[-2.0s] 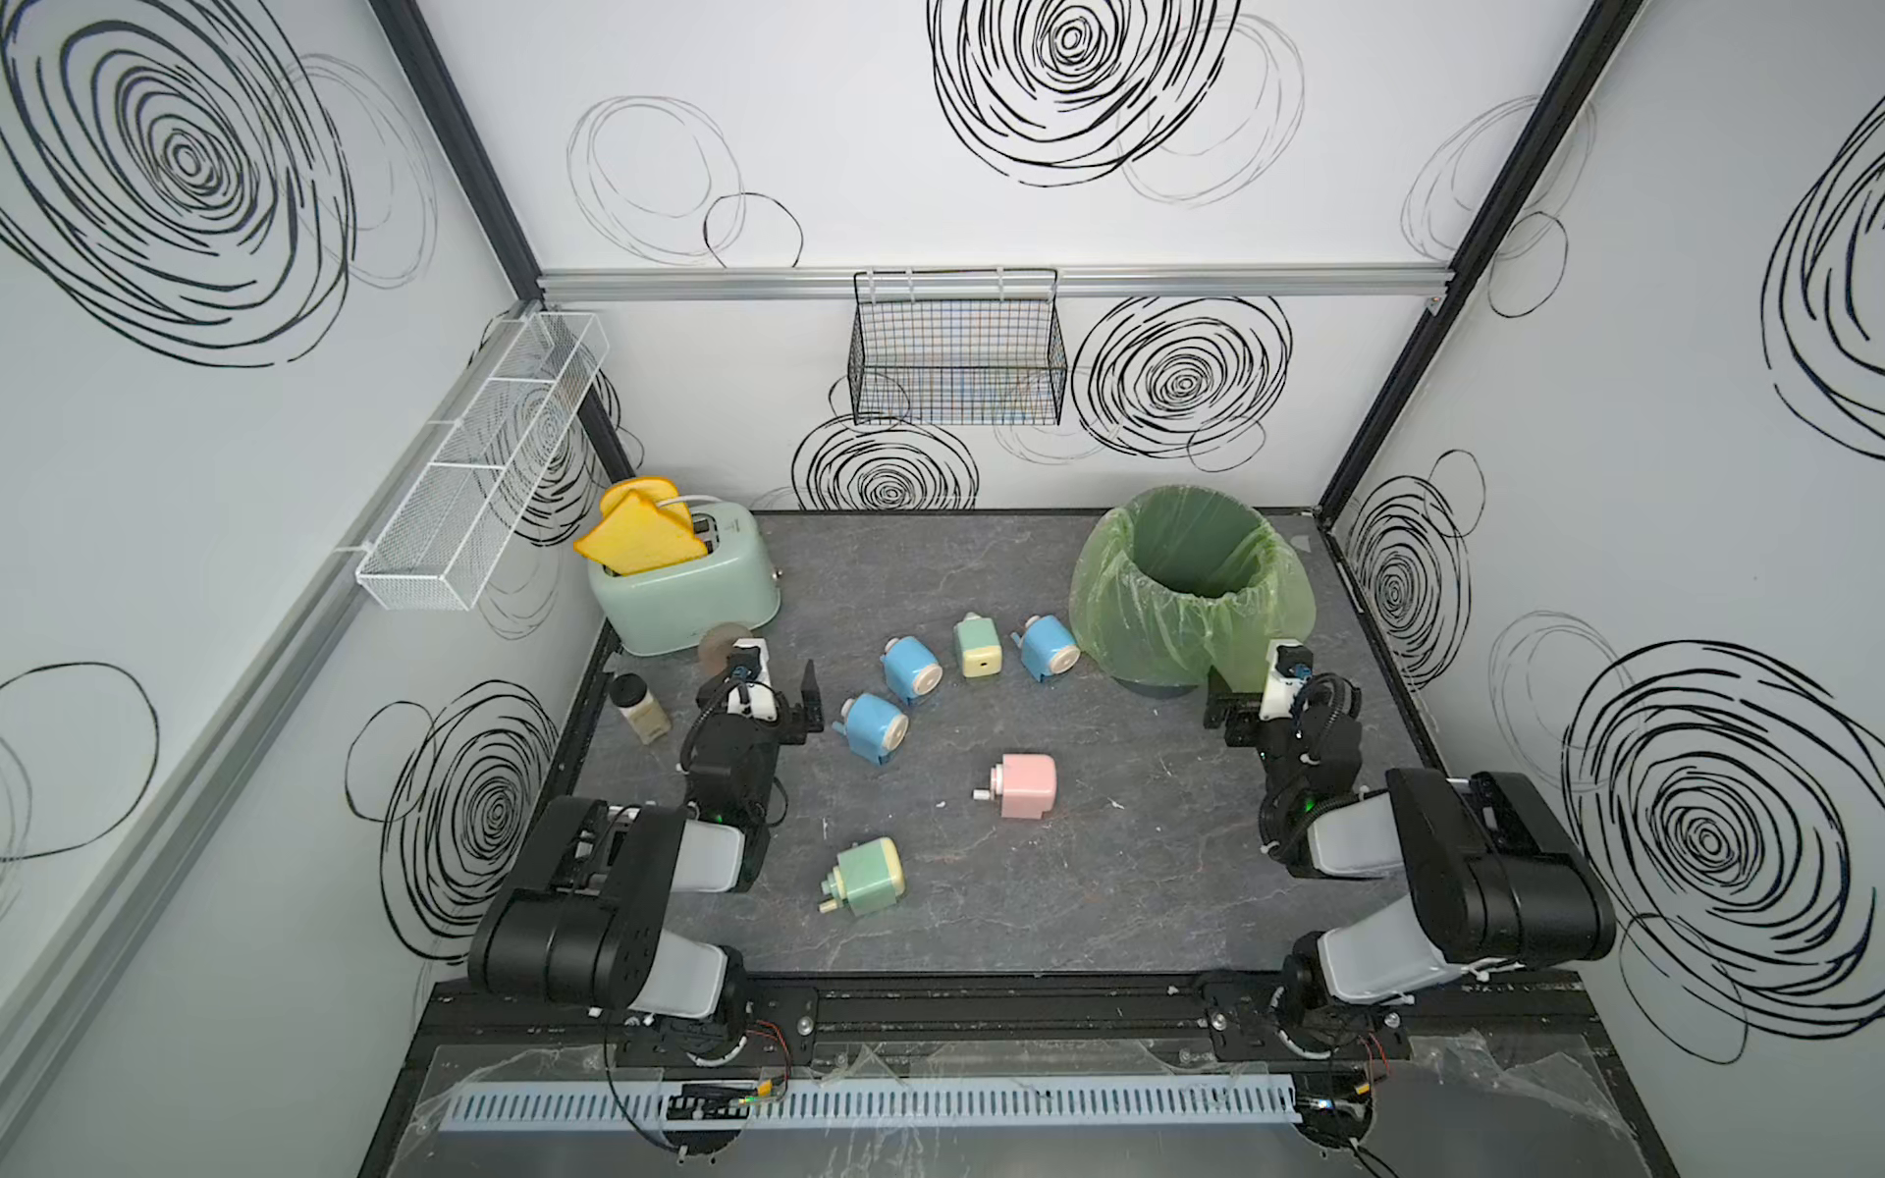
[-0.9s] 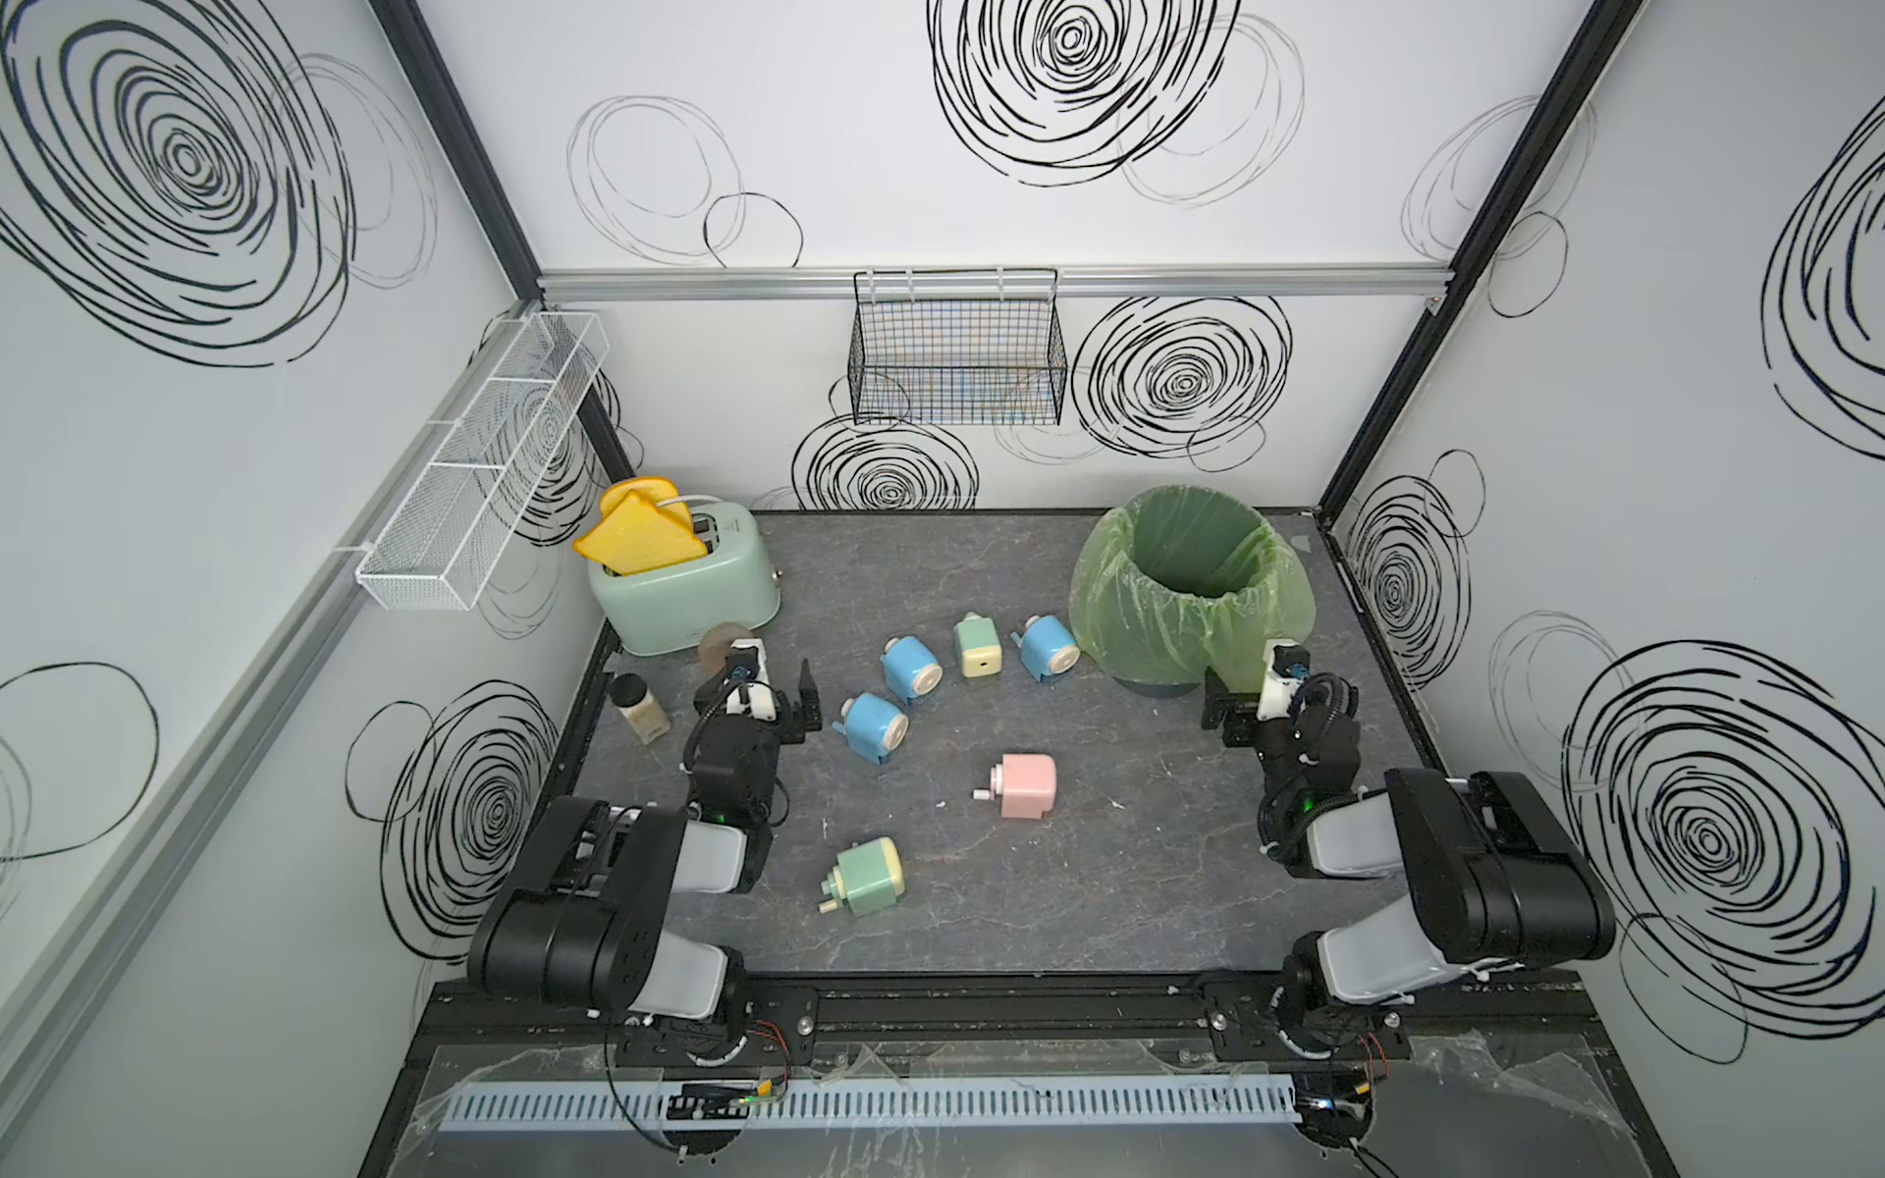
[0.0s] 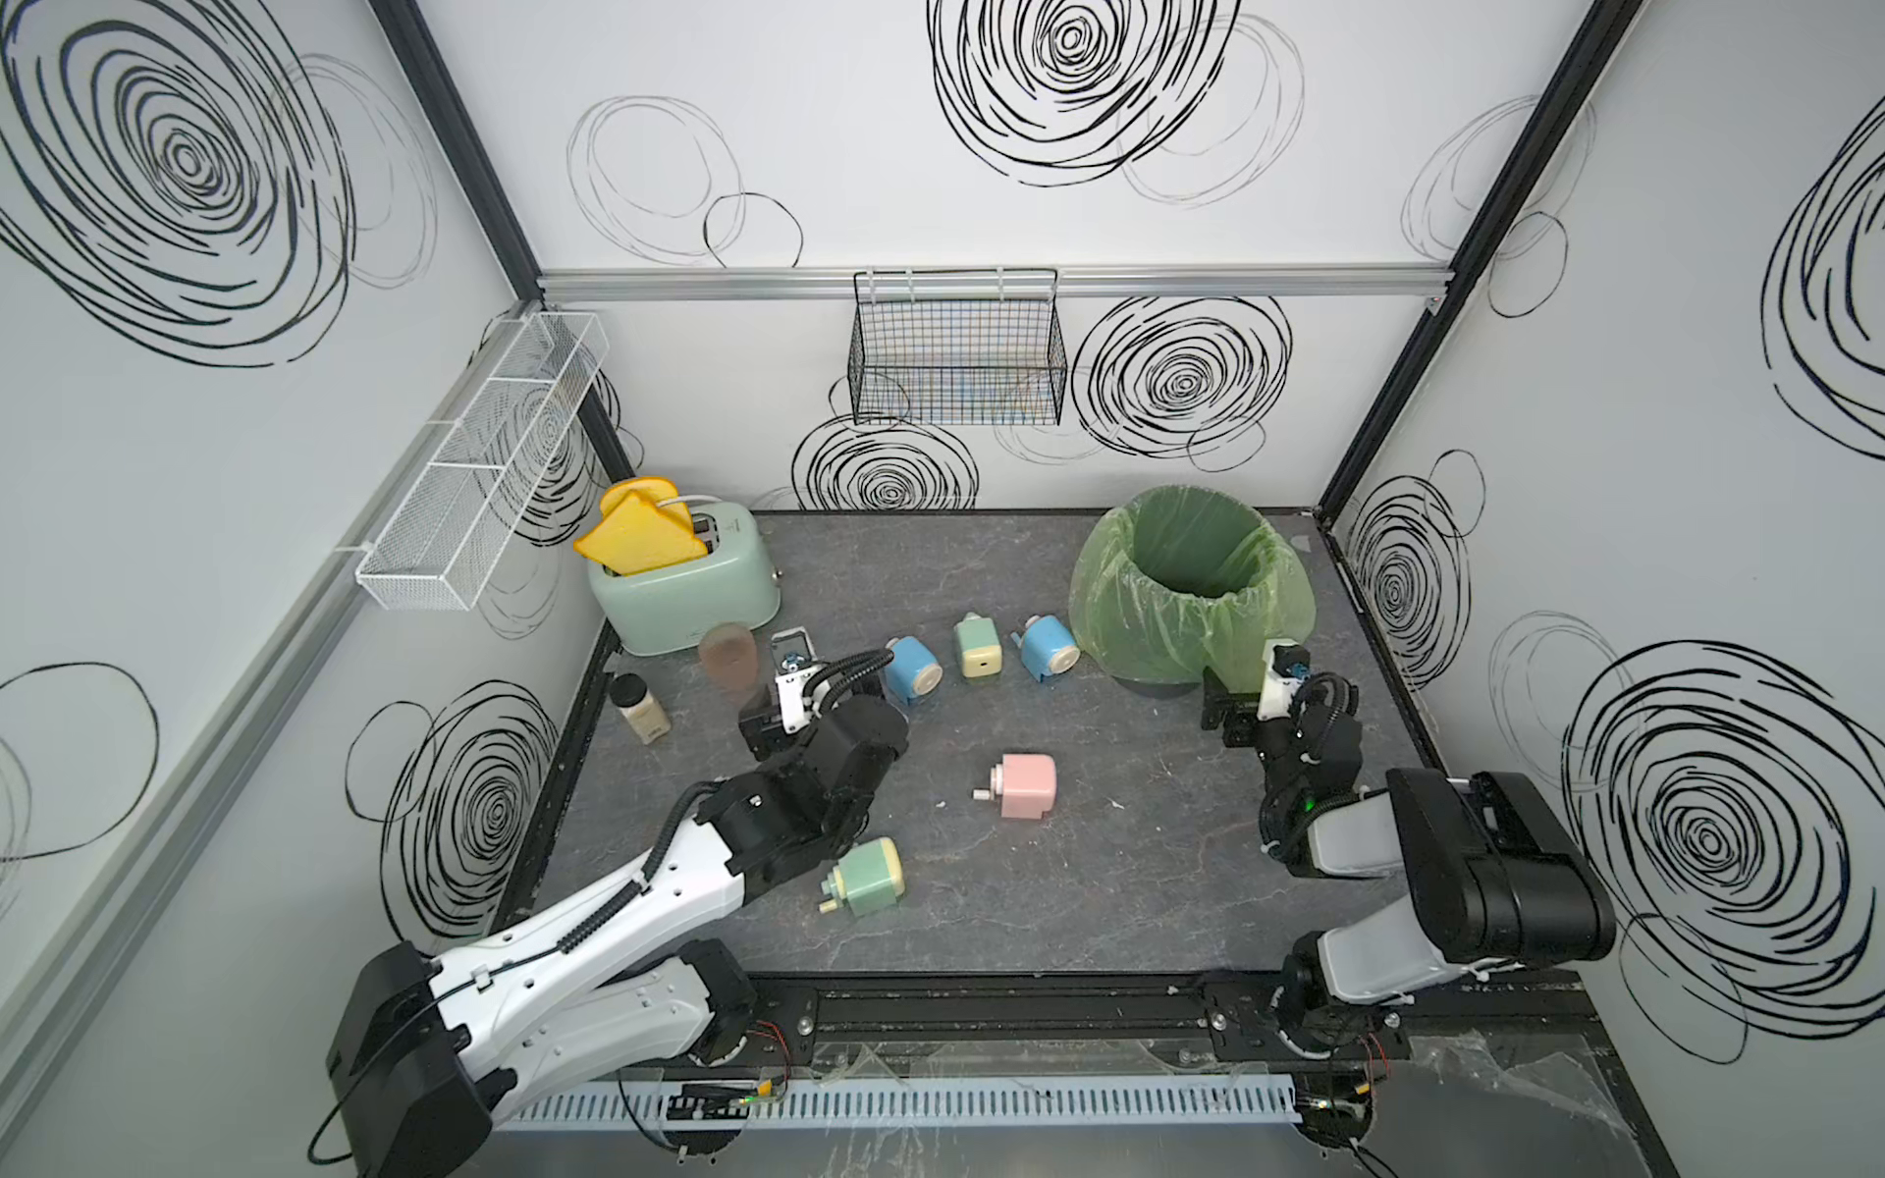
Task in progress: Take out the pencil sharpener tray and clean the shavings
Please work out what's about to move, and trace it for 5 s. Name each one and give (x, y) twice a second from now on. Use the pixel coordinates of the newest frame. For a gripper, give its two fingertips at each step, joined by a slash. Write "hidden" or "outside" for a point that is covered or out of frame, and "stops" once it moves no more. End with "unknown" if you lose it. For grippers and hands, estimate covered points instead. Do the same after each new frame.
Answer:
pink pencil sharpener: (1022, 786) (1022, 786) (1022, 786) (1022, 786) (1022, 786) (1017, 782) (989, 808) (984, 813) (984, 813) (990, 806) (1000, 756)
robot's left gripper: (769, 688)/(851, 663) (835, 746)/(914, 738) (864, 748)/(940, 742) (869, 711)/(943, 705) (867, 698)/(936, 690) (878, 705)/(944, 700) (883, 705)/(947, 701) (884, 708)/(943, 704) (903, 718)/(956, 716) (924, 719)/(970, 728) (952, 719)/(981, 769)
robot's right gripper: (1208, 671)/(1279, 668) (1205, 639)/(1282, 642) (1108, 737)/(1174, 714) (1057, 805)/(1113, 770) (1009, 827)/(1048, 772) (1016, 797)/(1052, 740) (994, 864)/(1023, 799) (996, 837)/(1022, 772) (985, 839)/(994, 784) (993, 822)/(1000, 781) (998, 769)/(1006, 727)

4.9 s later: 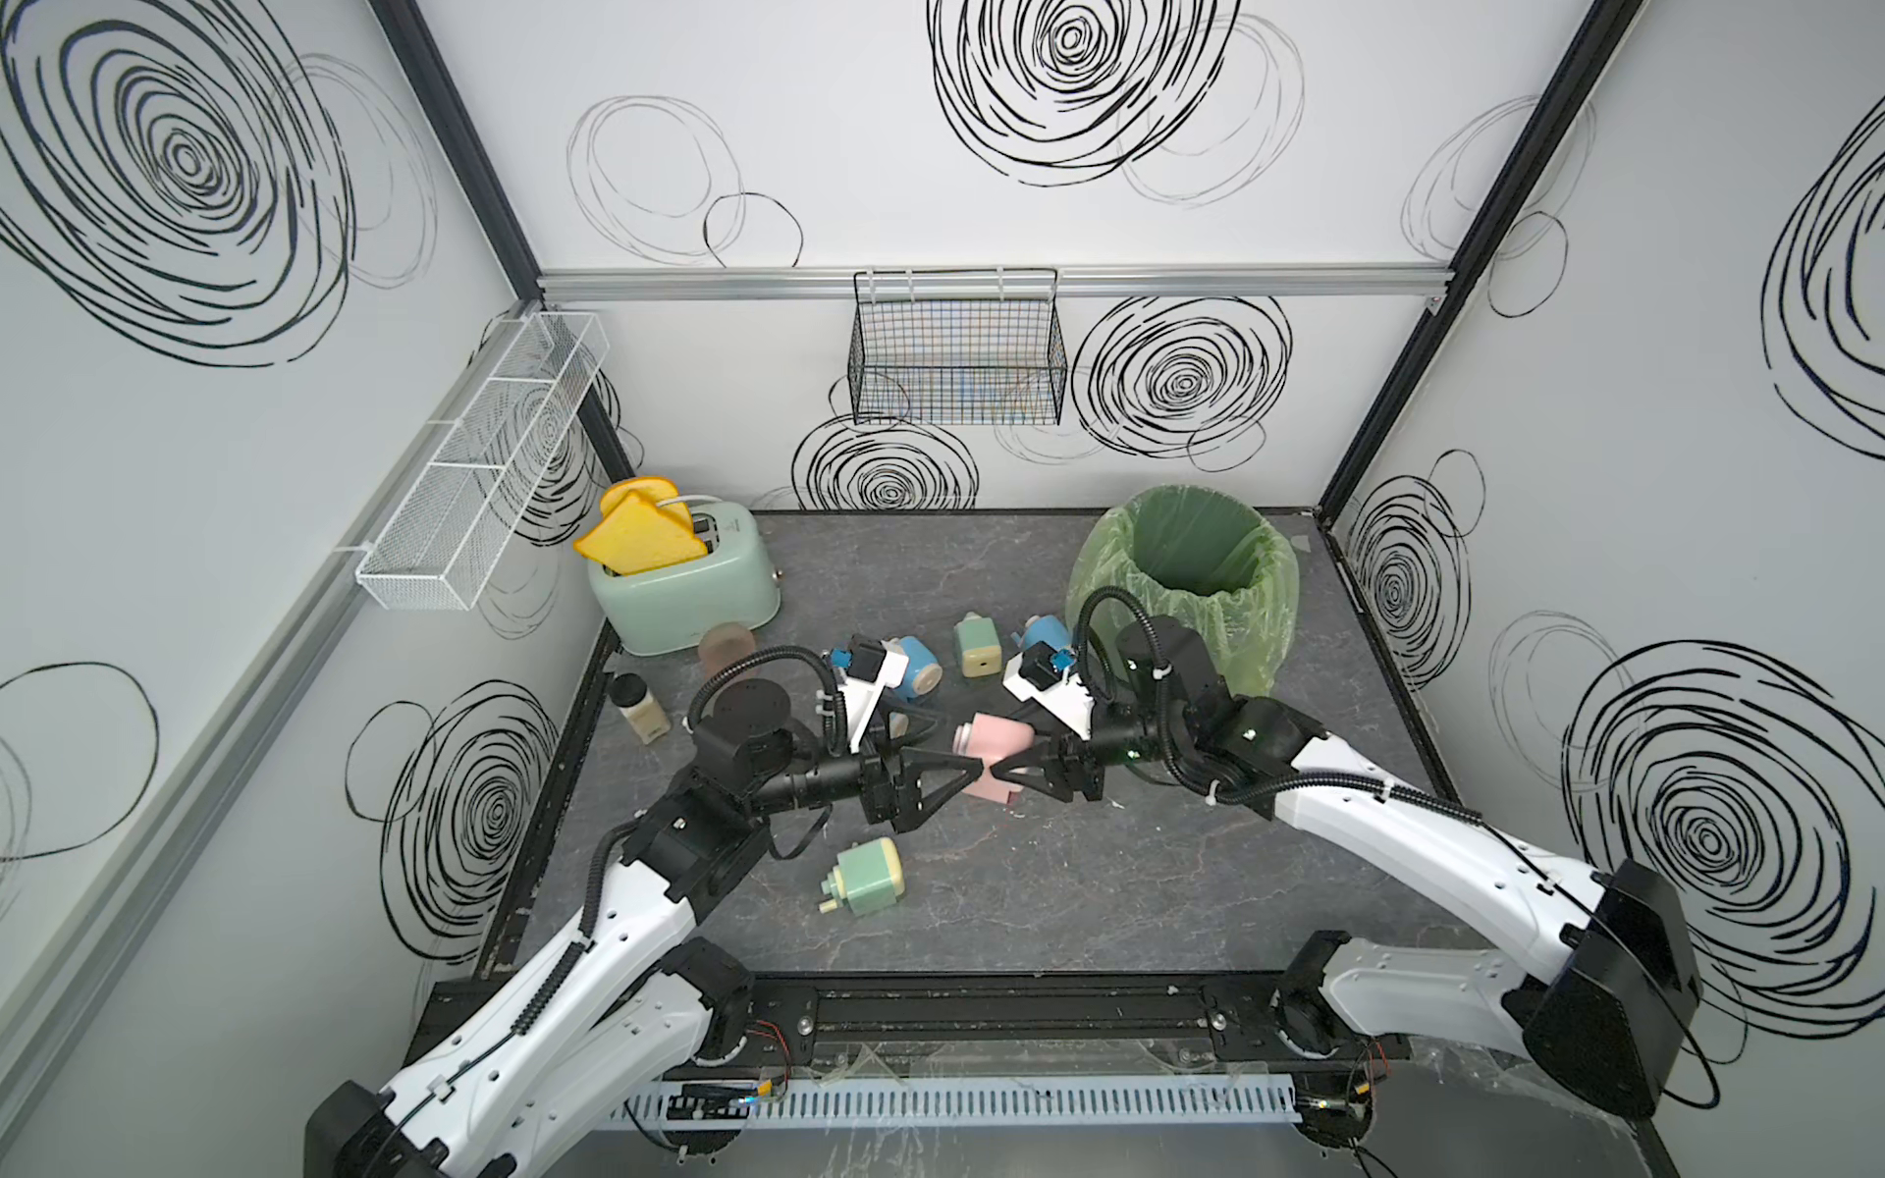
pink pencil sharpener: (995, 754) (1016, 766) (1027, 764) (1029, 764) (1019, 772) (1012, 780) (994, 776) (969, 779) stops
robot's left gripper: (949, 721)/(979, 767) (971, 726)/(991, 787) (995, 757)/(1007, 818) (1005, 771)/(1011, 809) (1000, 752)/(1007, 811) (1007, 762)/(1009, 811) (1002, 758)/(1005, 803) (960, 754)/(968, 800) (964, 753)/(965, 811) stops
robot's right gripper: (994, 770)/(1003, 729) (1022, 774)/(1023, 732) (1039, 781)/(1033, 735) (1046, 776)/(1040, 726) (1030, 788)/(1023, 742) (1026, 793)/(1018, 747) (1023, 796)/(1016, 743) (1052, 827)/(1041, 750) (1031, 822)/(1018, 745) (1006, 839)/(994, 754) (992, 824)/(987, 767)

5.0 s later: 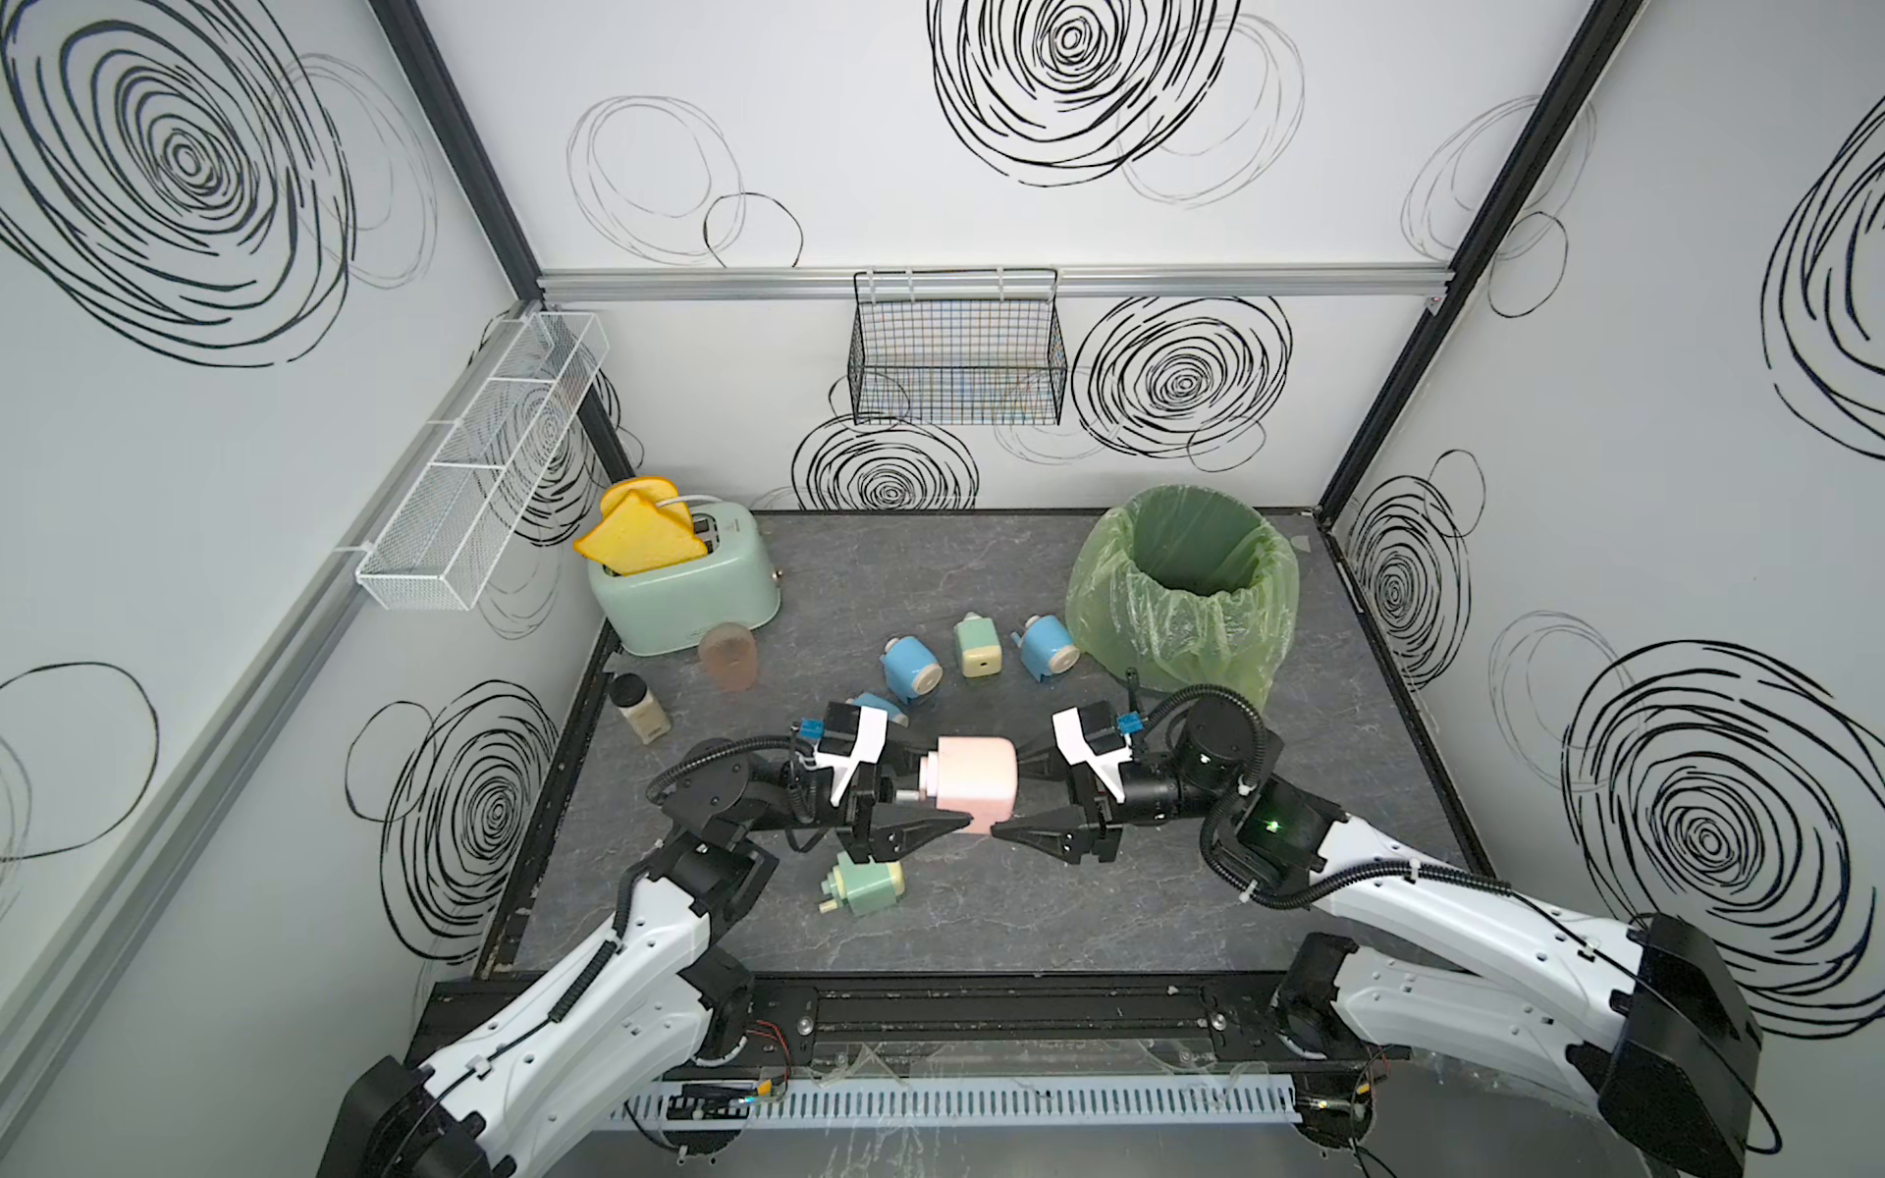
translucent pink shavings tray: hidden hidden (1025, 786) (1023, 786) (1010, 786) (1010, 786) (1043, 748) (1045, 776) (1028, 784) (1016, 786) (1010, 789)
robot's right gripper: (992, 824)/(987, 767) (1008, 818)/(1001, 764) (1038, 814)/(1029, 761) (1038, 814)/(1028, 760) (1025, 816)/(1016, 762) (1023, 814)/(1015, 761) (1053, 778)/(1053, 731) (1052, 808)/(1064, 770) (1026, 810)/(1046, 778) (1010, 802)/(1032, 772) (1005, 815)/(1033, 775)

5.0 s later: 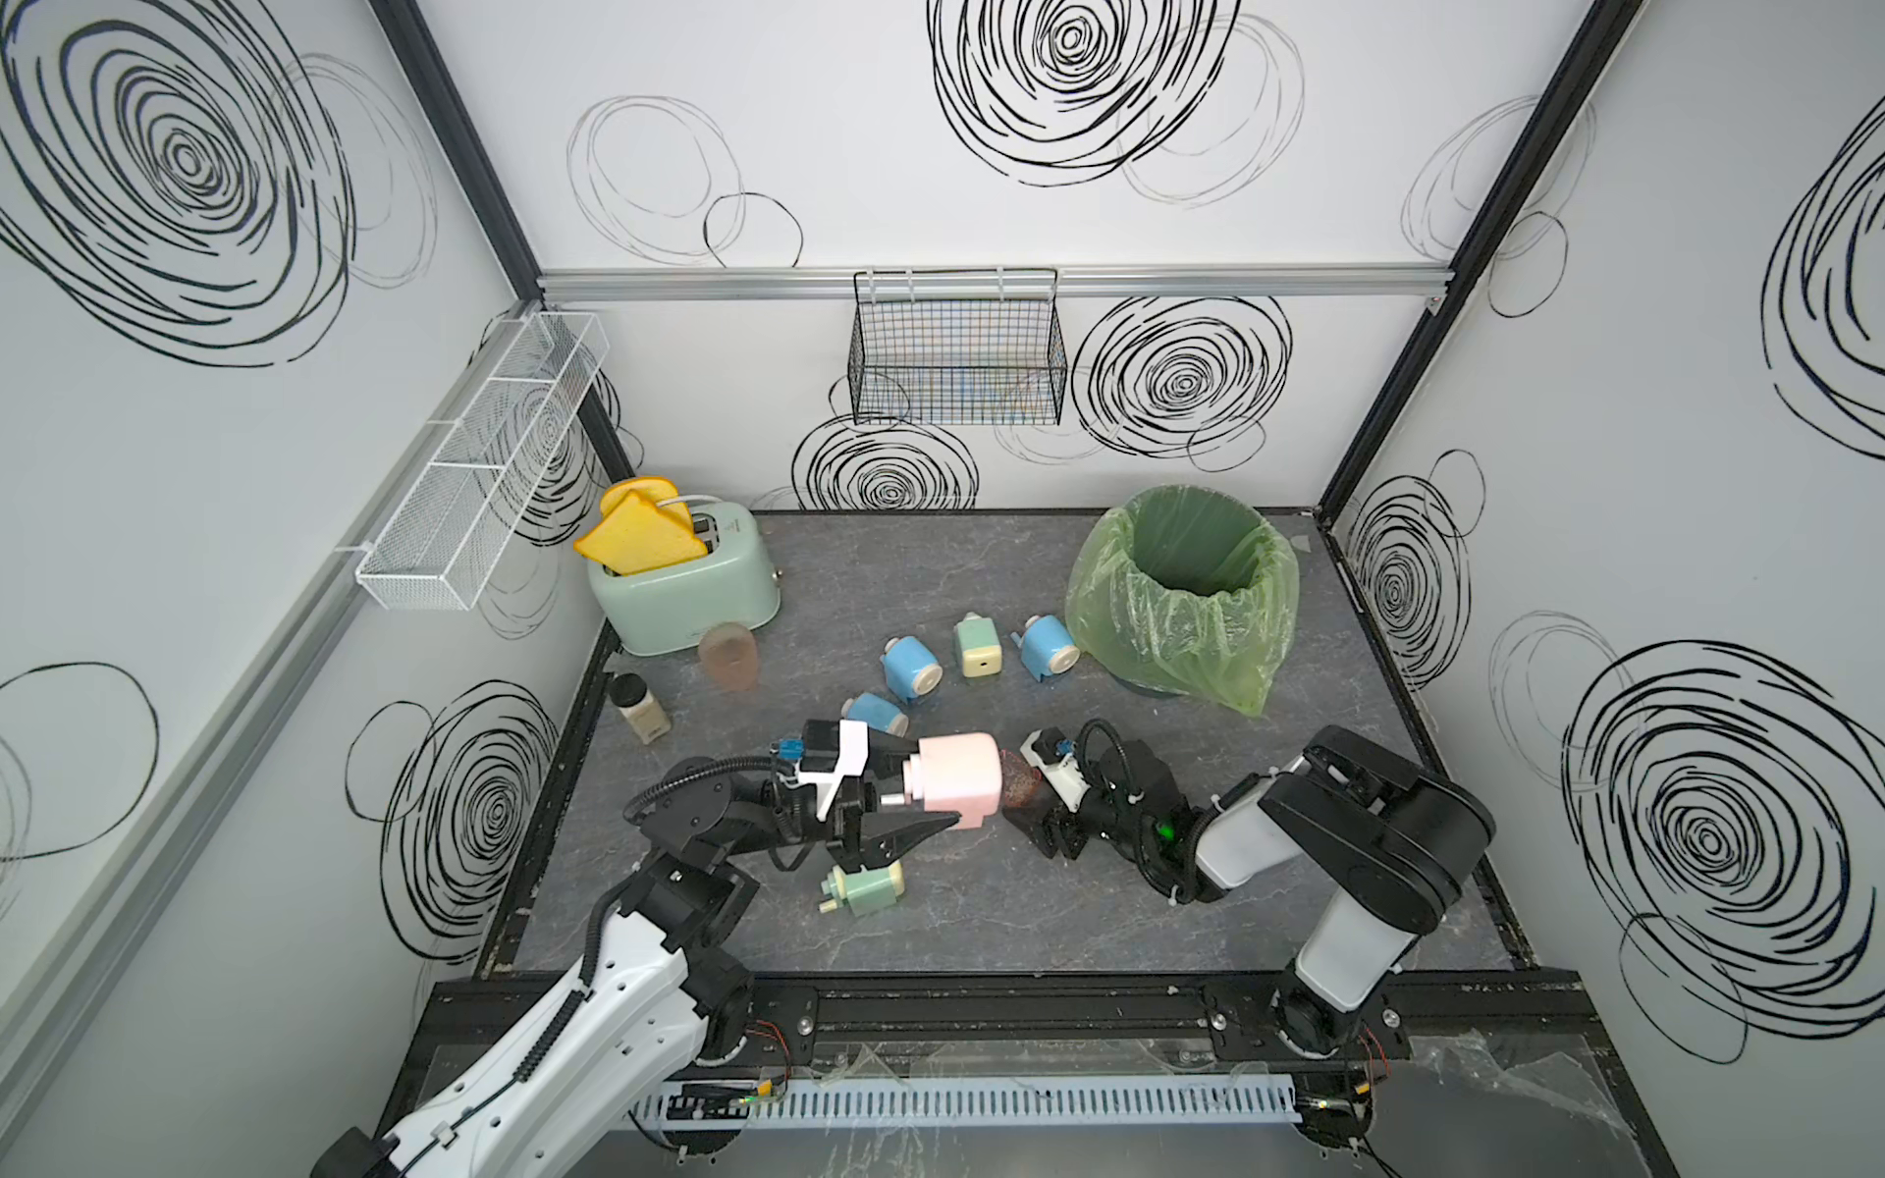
translucent pink shavings tray: (1010, 789) (1010, 783) (1010, 783) (1010, 783) (1010, 783) (1008, 783) (1001, 780) (1001, 780) (1001, 780) (1018, 709) (1035, 638)
robot's right gripper: (1005, 815)/(1033, 775) (982, 751)/(1011, 717) (1010, 763)/(1038, 739) (1030, 763)/(1053, 752) (1026, 768)/(1048, 757) (1013, 767)/(1034, 755) (998, 770)/(1017, 759) (1004, 771)/(1018, 763) (1007, 769)/(1016, 763) (1011, 762)/(1013, 760) (1003, 653)/(1005, 651)

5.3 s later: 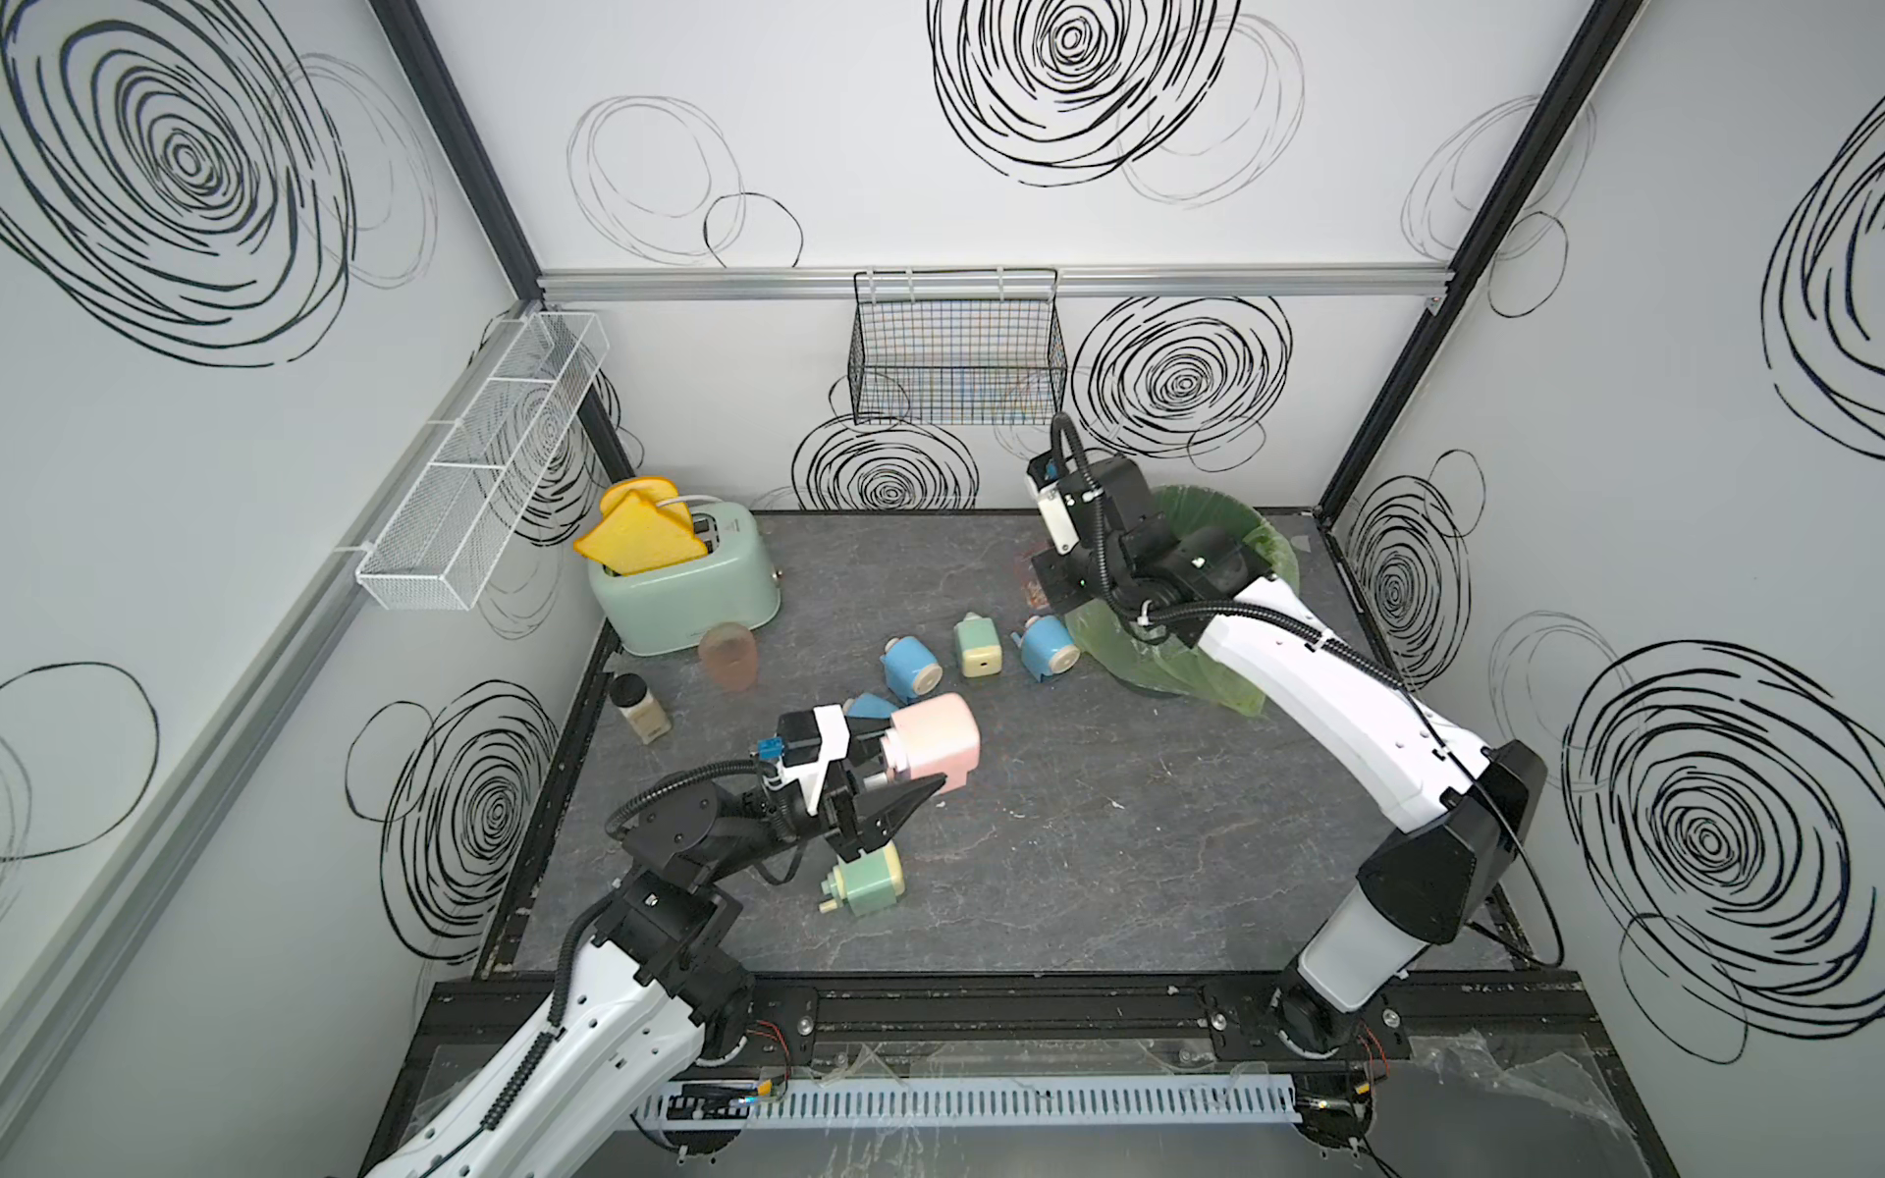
translucent pink shavings tray: (1046, 595) hidden (1240, 512) (1249, 495) hidden hidden (1070, 691) (1029, 793) (1015, 788) stops
robot's right gripper: (1056, 553)/(1059, 551) (1189, 497)/(1192, 496) (1232, 487)/(1234, 485) (1224, 474)/(1226, 473) (1213, 478)/(1216, 476) (1201, 461)/(1204, 459) (1062, 708)/(1064, 706) (1033, 778)/(1035, 776) (1008, 759)/(1022, 739) (1020, 792)/(1066, 740) (1028, 836)/(1071, 786)

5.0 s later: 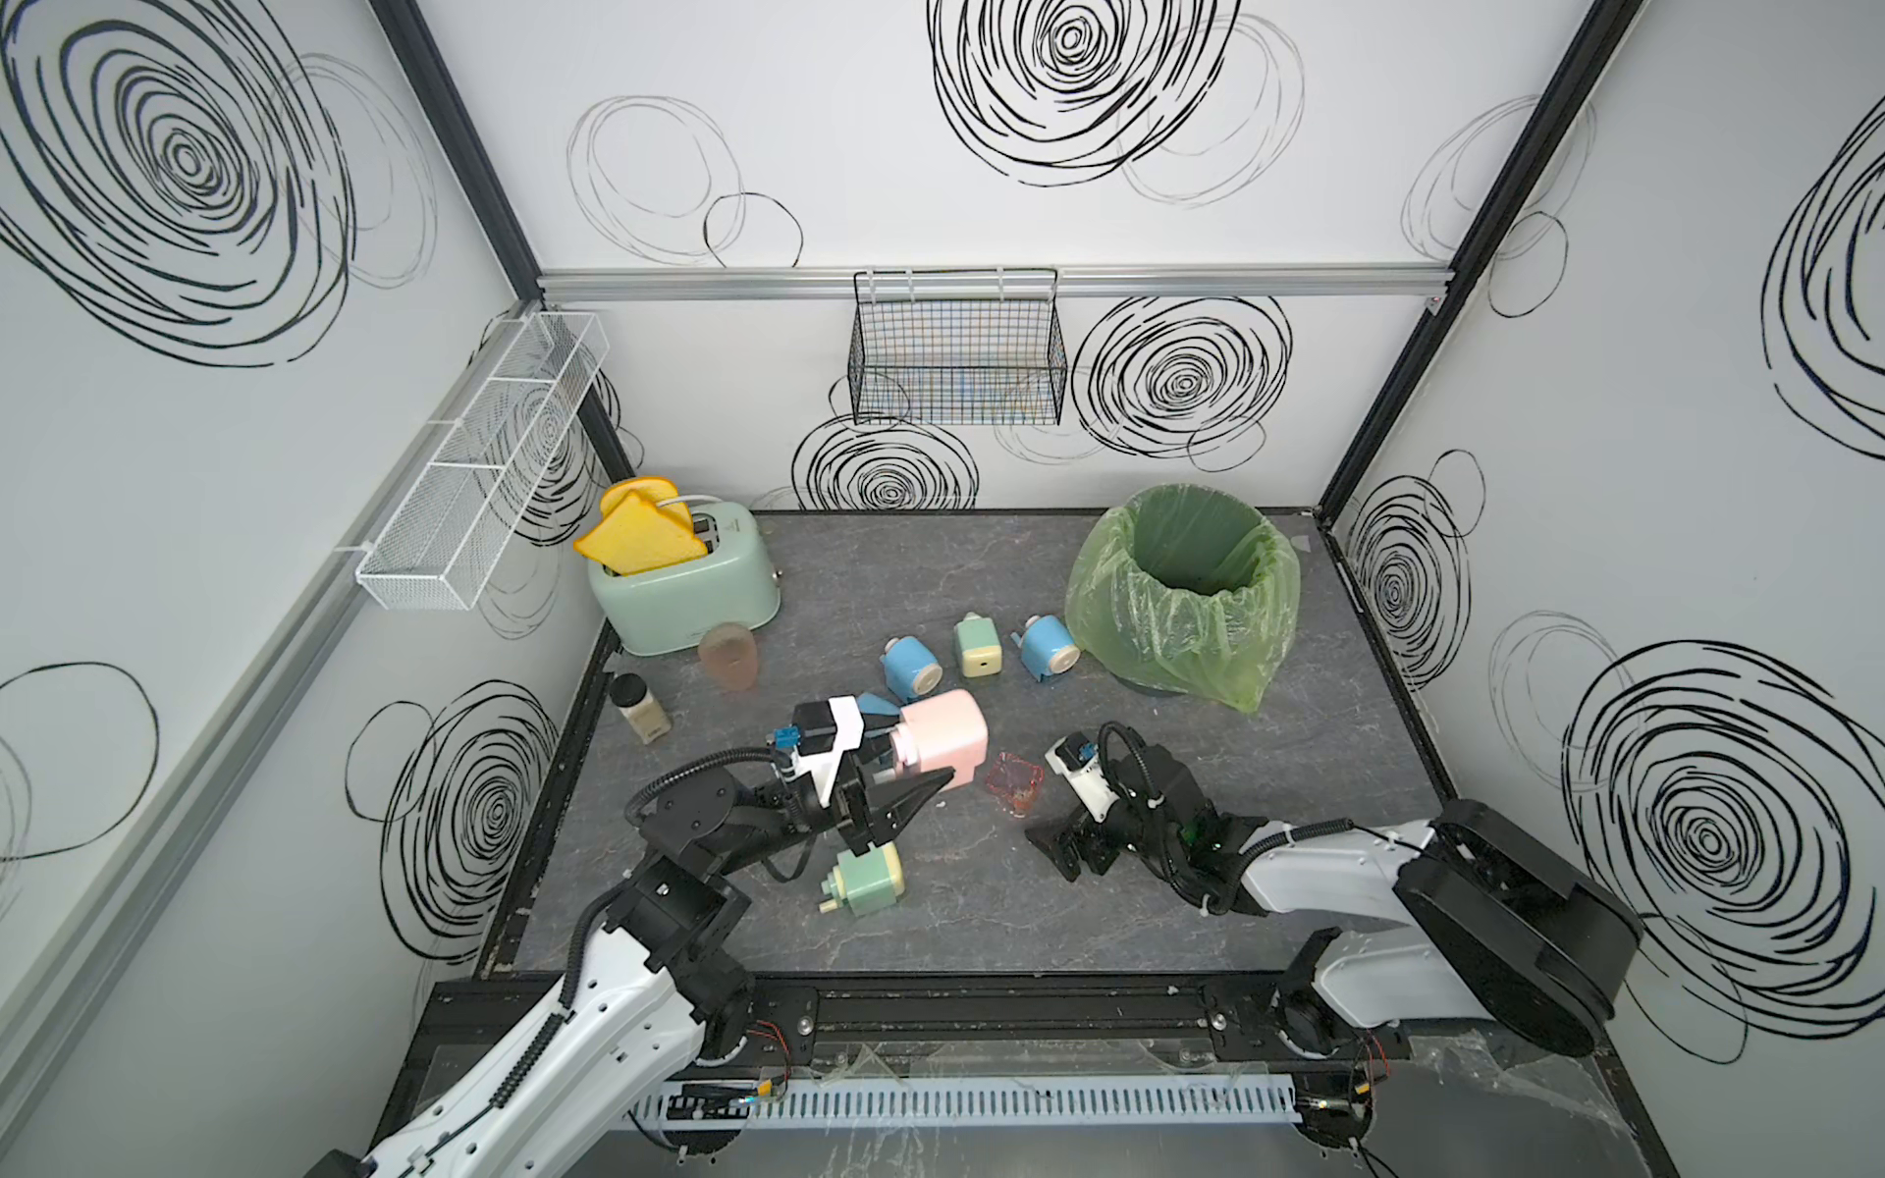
pink pencil sharpener: (939, 739) (941, 739) (942, 739) (942, 739) (941, 739) (938, 737) (956, 704) (978, 664) (976, 692) (1040, 750) (1090, 798)
translucent pink shavings tray: (1013, 783) (1013, 783) (1013, 783) (1013, 783) (1011, 783) (1012, 738) (1031, 706) (1068, 675) (1132, 552) (1173, 540) (1193, 542)
robot's left gripper: (929, 720)/(950, 769) (929, 720)/(950, 769) (930, 720)/(951, 768) (929, 720)/(951, 769) (929, 720)/(950, 769) (928, 720)/(949, 768) (928, 669)/(958, 710) (967, 650)/(995, 685) (954, 676)/(982, 710) (1053, 762)/(1079, 799) (1082, 786)/(1107, 823)
robot's right gripper: (1028, 836)/(1071, 786) (1014, 829)/(1057, 778) (1009, 822)/(1048, 773) (1013, 810)/(1038, 778) (1012, 816)/(1033, 785) (1017, 780)/(1042, 748) (1024, 720)/(1054, 688) (1050, 708)/(1082, 674) (1133, 569)/(1176, 549) (1168, 555)/(1212, 539) (1183, 574)/(1225, 562)

